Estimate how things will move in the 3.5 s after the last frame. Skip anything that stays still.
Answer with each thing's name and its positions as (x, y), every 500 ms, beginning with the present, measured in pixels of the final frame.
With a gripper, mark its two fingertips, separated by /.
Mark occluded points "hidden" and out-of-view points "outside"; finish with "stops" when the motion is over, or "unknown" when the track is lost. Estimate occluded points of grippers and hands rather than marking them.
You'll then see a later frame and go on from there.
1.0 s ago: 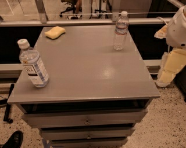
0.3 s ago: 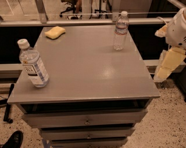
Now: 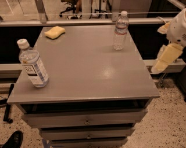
clear water bottle: (121, 32) (121, 32) (121, 32) (121, 32) (121, 32) (117, 32) (110, 33) (95, 39)
robot gripper: (155, 72)/(153, 70) (148, 59)/(146, 57) (142, 50)/(141, 48) (132, 45)/(131, 43) (116, 41)/(116, 39) (108, 42)/(108, 40) (106, 40)/(106, 38) (111, 29)/(112, 27)

